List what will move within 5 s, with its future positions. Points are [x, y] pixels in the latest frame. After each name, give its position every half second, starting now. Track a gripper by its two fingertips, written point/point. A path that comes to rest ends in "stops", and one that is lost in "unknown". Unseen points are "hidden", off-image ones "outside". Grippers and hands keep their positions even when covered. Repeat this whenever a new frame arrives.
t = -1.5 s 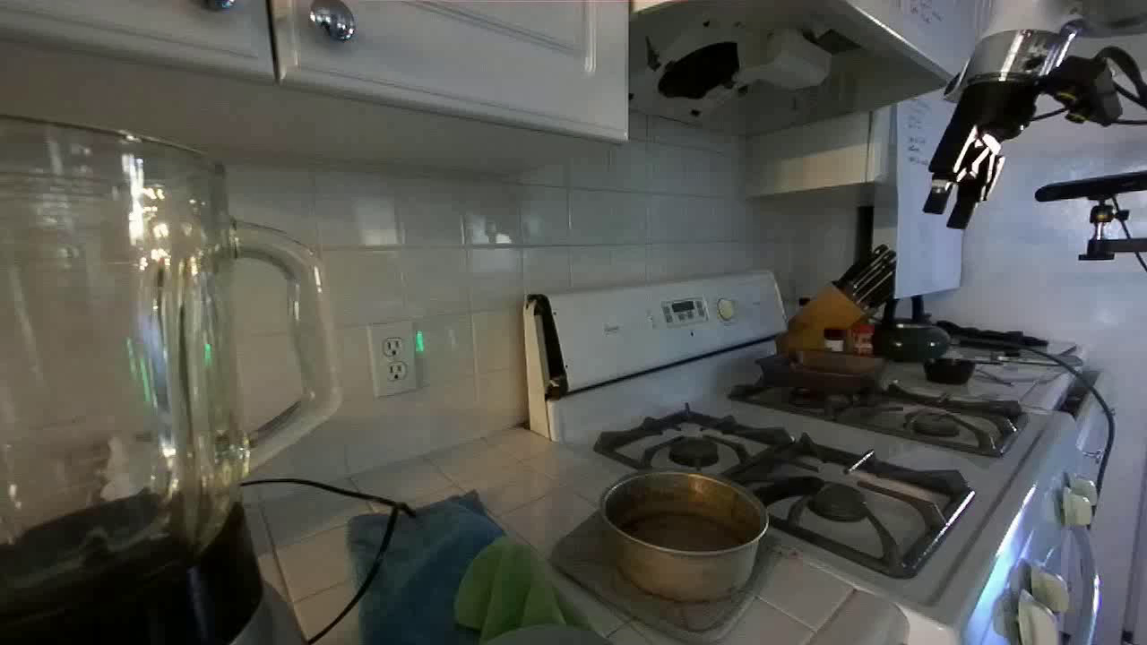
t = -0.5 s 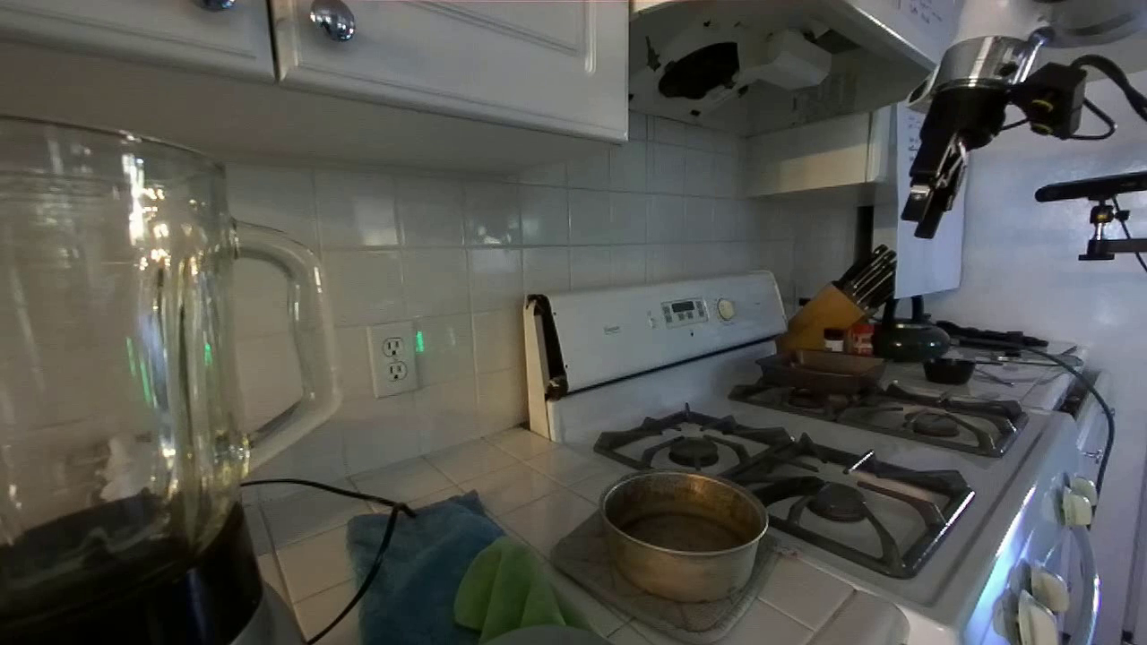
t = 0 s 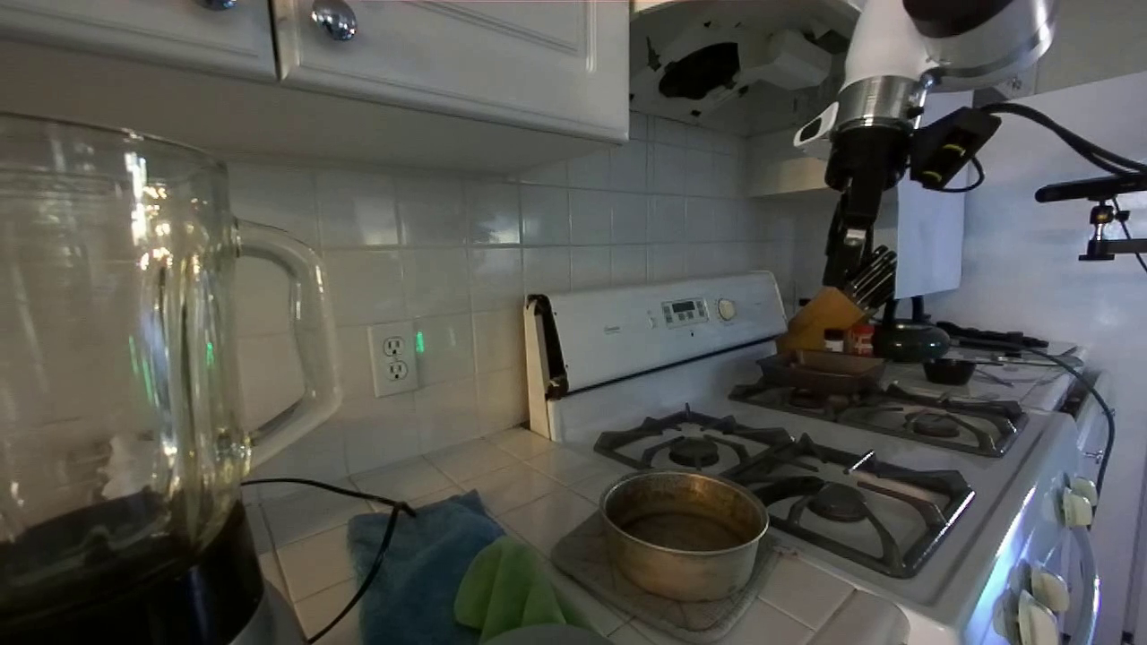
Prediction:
gripper: [834, 286]/[846, 271] [772, 326]/[799, 318] [726, 355]/[757, 348] [711, 351]/[736, 344] [660, 346]/[667, 341] [608, 390]/[614, 385] [578, 423]/[587, 422] [545, 454]/[554, 461] [525, 467]/[533, 478] [521, 435]/[508, 451] [521, 456]/[501, 478]

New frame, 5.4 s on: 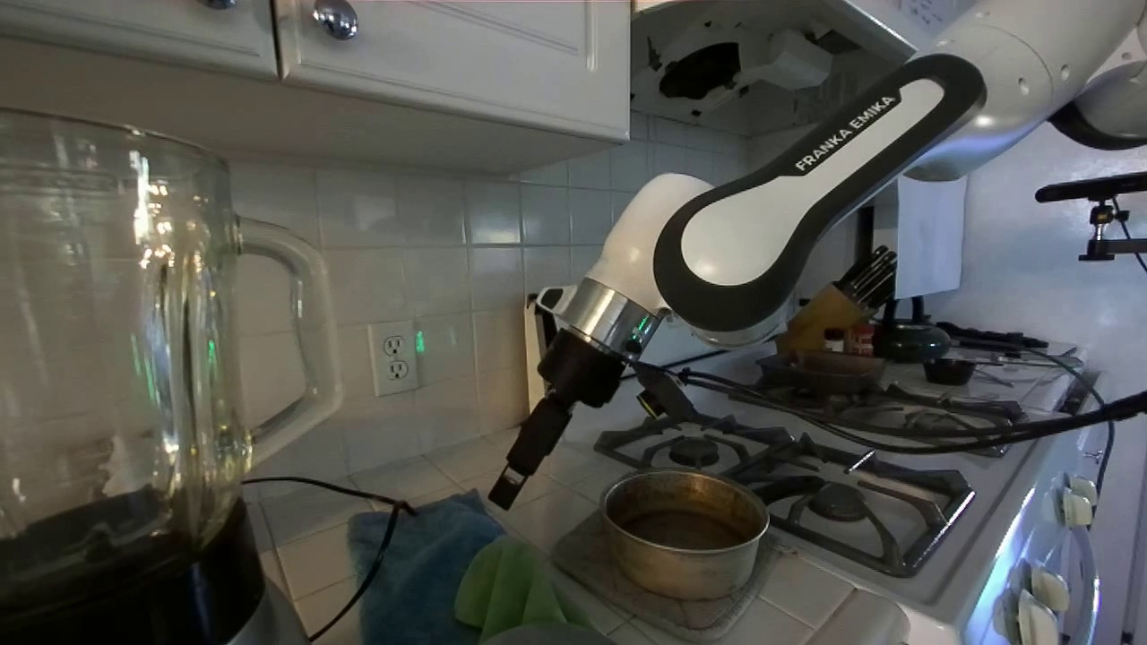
green cloth: [518, 606] [518, 606] [518, 606] [518, 606] [518, 606] [515, 601] [508, 589] [500, 574] [496, 563] stops
metal pot lid with black knob: [545, 643] [545, 643] [545, 643] [545, 643] [545, 643] [545, 643] [544, 641] [540, 636] [527, 623] [519, 615] [516, 613]
gripper: [518, 478]/[499, 504] [501, 498]/[478, 531] [495, 514]/[469, 555] [495, 525]/[468, 570] [491, 550]/[470, 588] [469, 554]/[462, 566] [450, 534]/[449, 536] [444, 516]/[443, 518] [442, 490]/[441, 491] [446, 483]/[444, 484] [449, 471]/[428, 487]

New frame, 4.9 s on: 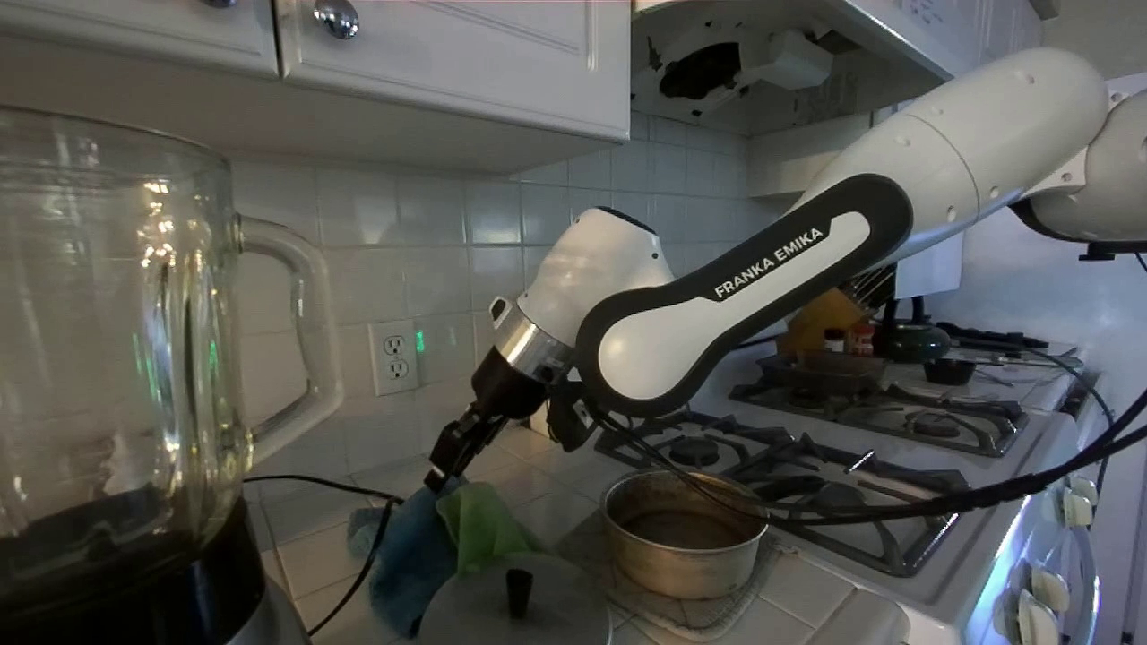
metal pot lid with black knob: [516, 613] [516, 613] [516, 613] [516, 613] [516, 613] [516, 613] [516, 613] [508, 609] [493, 556] [489, 471] [503, 420]
gripper: [451, 473]/[432, 487] [479, 443]/[442, 471] [530, 474]/[501, 510] [543, 510]/[523, 544] [542, 530]/[525, 567] [528, 552]/[511, 594] [511, 575]/[500, 600] [503, 579]/[496, 592] [479, 517]/[472, 527] [479, 428]/[472, 435] [499, 380]/[491, 385]

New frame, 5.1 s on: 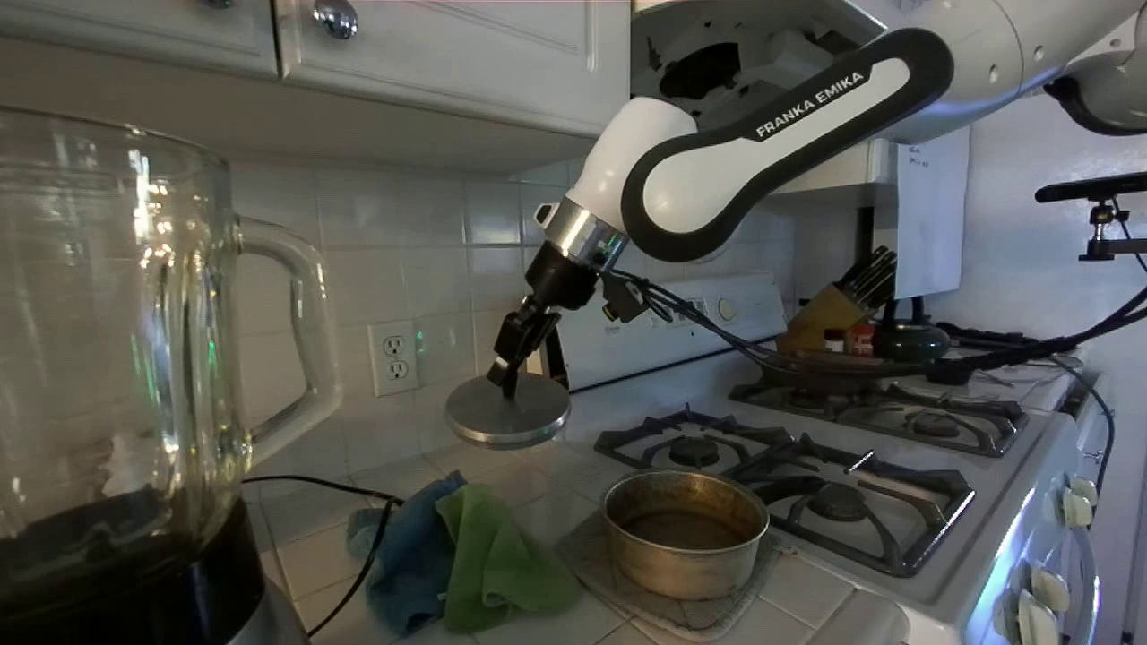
green cloth: [498, 561] [498, 561] [498, 561] [498, 561] [498, 561] [498, 561] [498, 561] [498, 559] [505, 555] [538, 568] [589, 588]
metal pot lid with black knob: [507, 408] [518, 433] [530, 458] [531, 476] stops
gripper: [503, 377]/[495, 382] [519, 406]/[510, 411] [528, 433]/[519, 438] [530, 447]/[521, 452] [528, 439]/[507, 451] [516, 455]/[479, 475] [516, 501]/[491, 520] [492, 510]/[488, 514] [488, 491]/[487, 492] [529, 507]/[528, 508] [578, 537]/[577, 538]

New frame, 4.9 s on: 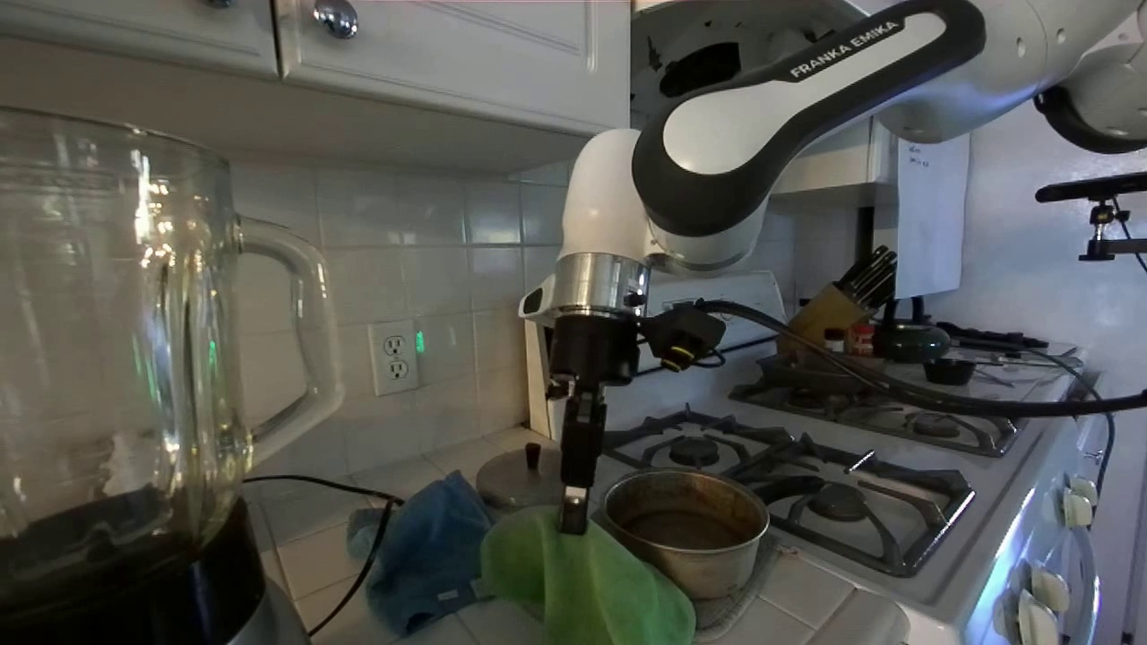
blue cloth: [432, 555] [432, 555] [432, 555] [432, 555] [432, 555] [432, 555] [432, 555] [434, 555] [438, 554] [436, 546] [424, 521]
green cloth: [588, 586] [595, 602] [598, 611] stops
gripper: [572, 532]/[572, 533] [585, 559]/[585, 560] [562, 571]/[561, 576] [510, 516]/[500, 529] [480, 513]/[473, 546] [450, 524]/[449, 574] [434, 499]/[429, 551] [451, 536]/[451, 573] [470, 558]/[470, 565] [461, 544]/[461, 546] [428, 487]/[428, 488]

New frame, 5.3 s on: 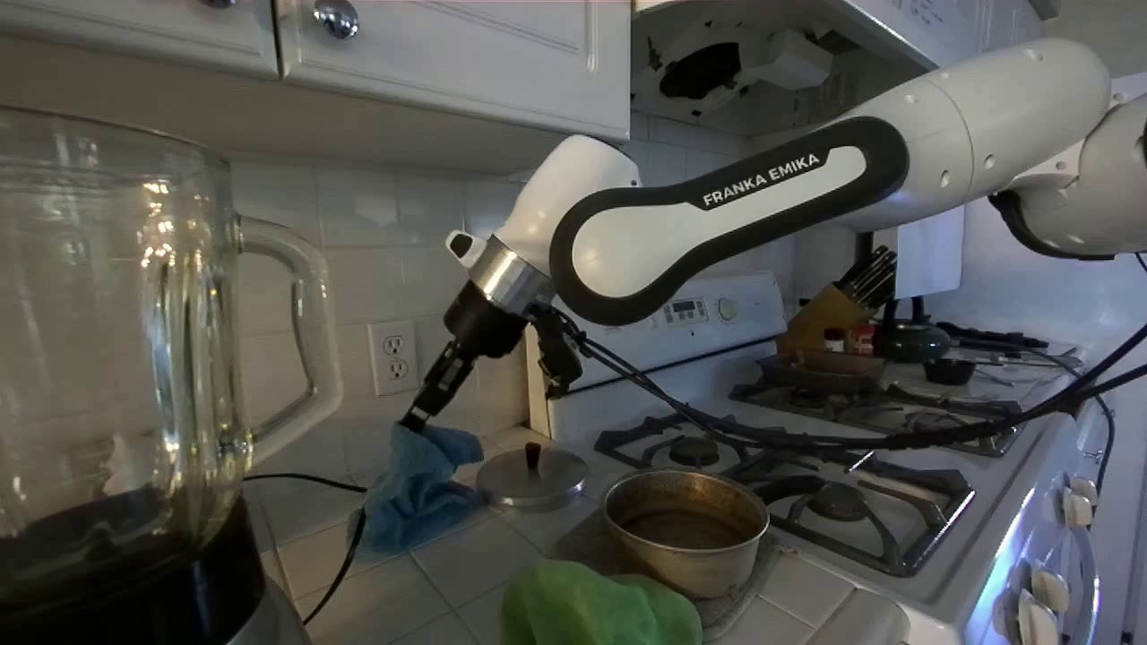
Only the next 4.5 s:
blue cloth: [418, 493] [426, 454] [443, 430] [501, 371] [543, 372] [587, 368] [621, 369] [640, 378] [652, 387] [669, 392]
gripper: [409, 429]/[409, 431] [424, 372]/[423, 374] [454, 336]/[453, 337] [502, 291]/[501, 293] [552, 278]/[551, 280] [593, 281]/[592, 282] [628, 289]/[627, 290] [648, 302]/[647, 303] [672, 315]/[671, 316] [699, 327]/[697, 327]

